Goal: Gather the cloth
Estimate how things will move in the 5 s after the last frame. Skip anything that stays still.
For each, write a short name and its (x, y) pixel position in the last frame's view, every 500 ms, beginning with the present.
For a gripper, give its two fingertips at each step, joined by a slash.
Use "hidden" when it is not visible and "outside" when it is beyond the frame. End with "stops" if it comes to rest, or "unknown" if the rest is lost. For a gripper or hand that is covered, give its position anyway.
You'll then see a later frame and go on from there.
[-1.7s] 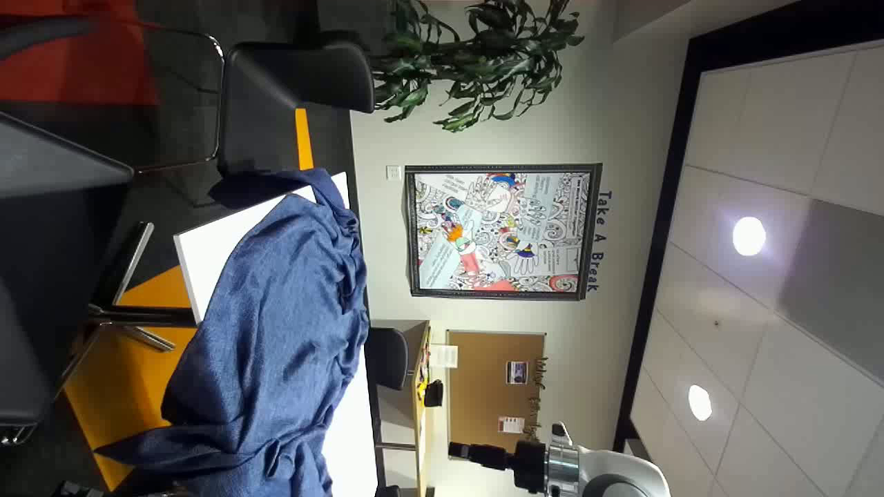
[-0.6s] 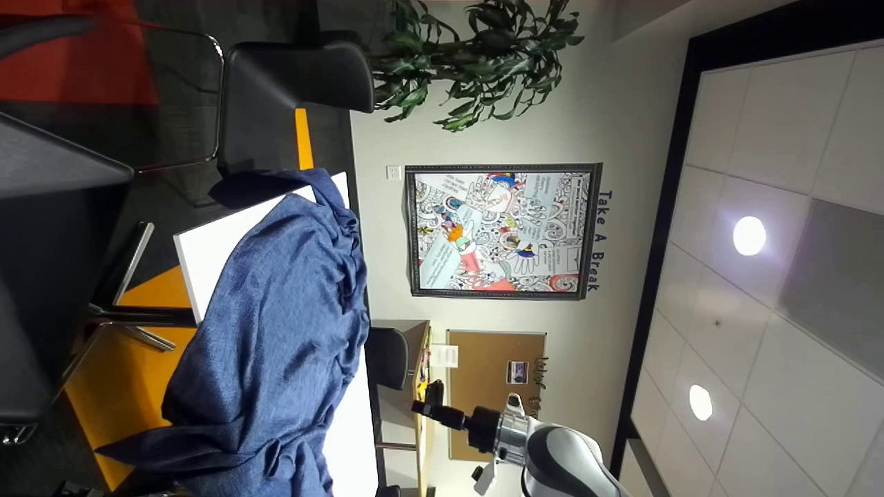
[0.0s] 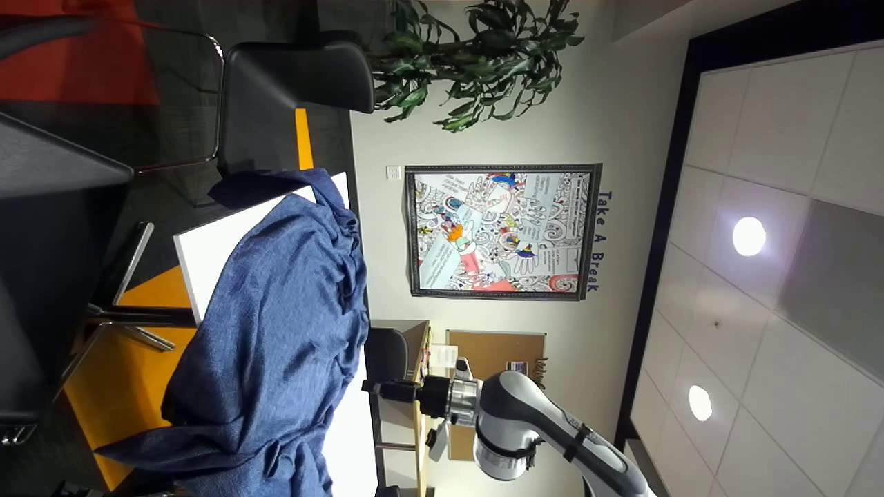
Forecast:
blue cloth: (271, 355) (271, 355) (271, 355) (271, 355) (271, 355) (271, 355) (271, 354) (283, 348) (303, 339) stops
gripper: (372, 381)/(363, 385) (370, 377)/(360, 380) (330, 356)/(312, 359) (299, 347)/(277, 352) (278, 346)/(255, 355) (264, 348)/(253, 353) (259, 347)/(258, 347) (316, 328)/(316, 329) (408, 320)/(408, 320) (460, 355)/(459, 355) (399, 372)/(398, 372)

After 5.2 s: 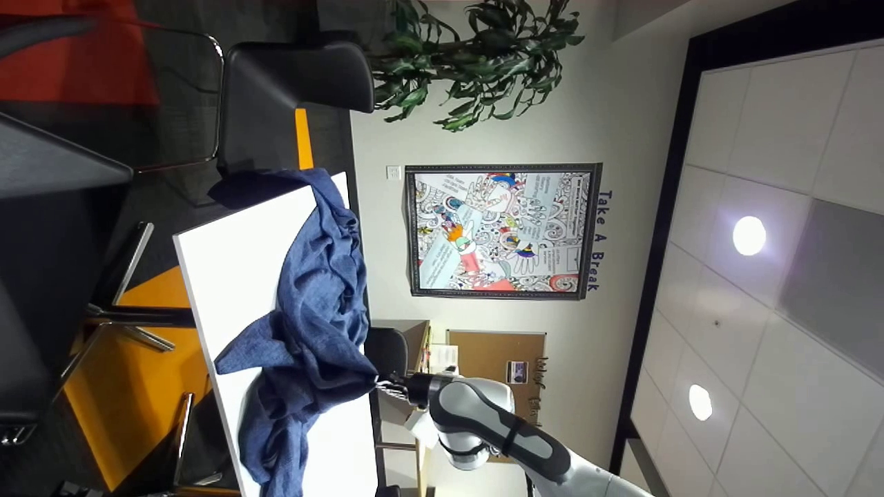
gripper: (372, 380)/(371, 379) (380, 374)/(370, 364) (406, 335)/(393, 321) (402, 329)/(390, 315) (393, 313)/(380, 299) (366, 296)/(354, 285) (341, 293)/(327, 284) (338, 293)/(324, 284) (307, 288)/(291, 281) (301, 288)/(292, 285) (306, 285)/(306, 285)

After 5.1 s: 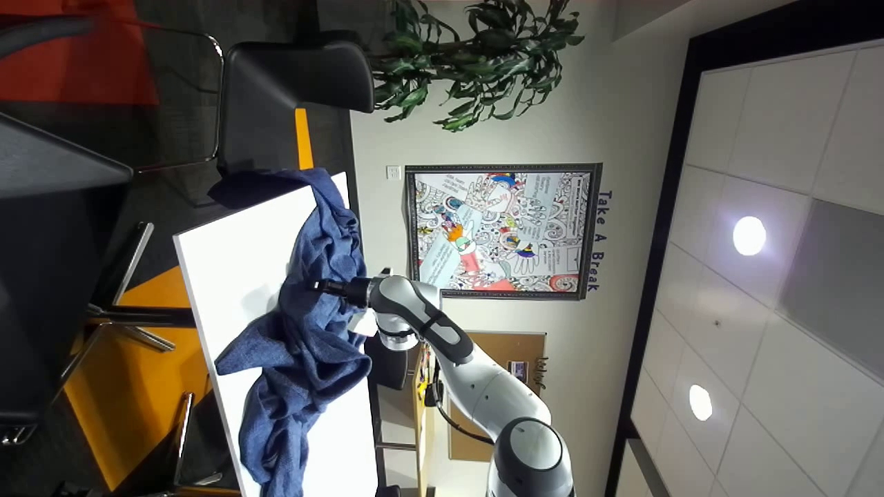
gripper: (310, 284)/(310, 284) (343, 288)/(343, 288) (371, 316)/(371, 316) (392, 378)/(392, 378) (384, 390)/(384, 390) (373, 379)/(367, 365) (386, 361)/(375, 340) (375, 324)/(365, 307) (356, 301)/(347, 290) (340, 277)/(331, 267) (313, 267)/(309, 261)

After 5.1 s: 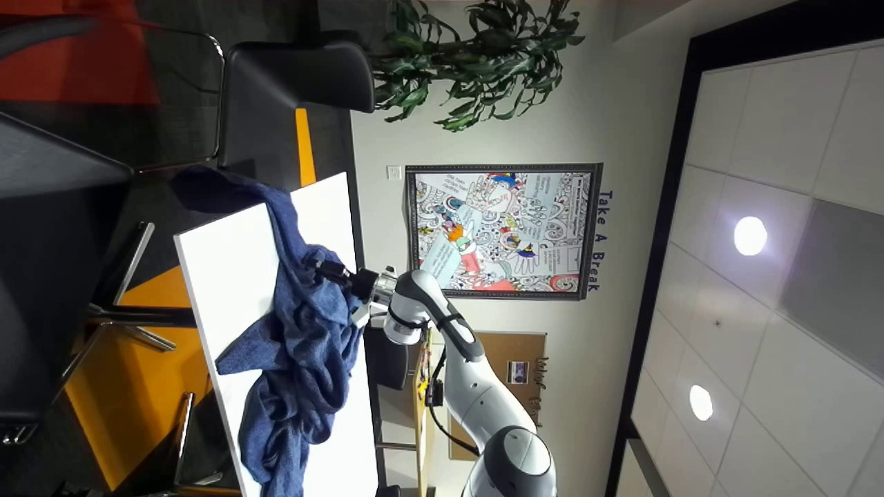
blue cloth: (290, 347) (291, 345) (291, 344) (292, 346) (294, 352) (296, 359) (300, 371) (300, 382) (294, 382) stops
gripper: (311, 266)/(307, 261) (307, 265)/(307, 264) (325, 264)/(324, 264) (350, 276)/(349, 276) (369, 298)/(368, 297) (379, 348)/(379, 347) (399, 403)/(399, 402) (396, 430)/(395, 427) (394, 431)/(391, 414) (404, 402)/(400, 379) (403, 399)/(398, 378)

